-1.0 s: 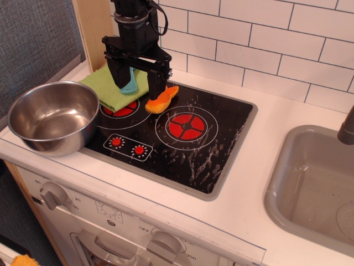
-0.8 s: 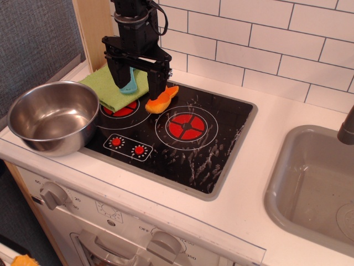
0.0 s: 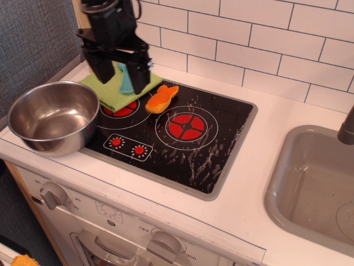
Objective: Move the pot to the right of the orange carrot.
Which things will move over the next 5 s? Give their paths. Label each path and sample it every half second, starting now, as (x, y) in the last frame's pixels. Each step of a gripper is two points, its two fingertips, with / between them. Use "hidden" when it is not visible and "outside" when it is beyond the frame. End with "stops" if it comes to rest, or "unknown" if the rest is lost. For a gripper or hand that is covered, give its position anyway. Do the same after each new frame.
stainless steel pot: (54, 118) (54, 118) (54, 118) (50, 116) (58, 115) (169, 104) (259, 117) (228, 108) (216, 105) (217, 106) (218, 108)
black robot gripper: (106, 81)/(138, 93) (76, 104)/(105, 116) (70, 124)/(93, 136) (75, 128)/(86, 136) (80, 123)/(90, 132) (189, 112)/(197, 120) (277, 127)/(284, 136) (247, 120)/(252, 128) (231, 123)/(238, 131) (199, 101)/(220, 115) (166, 79)/(203, 98)

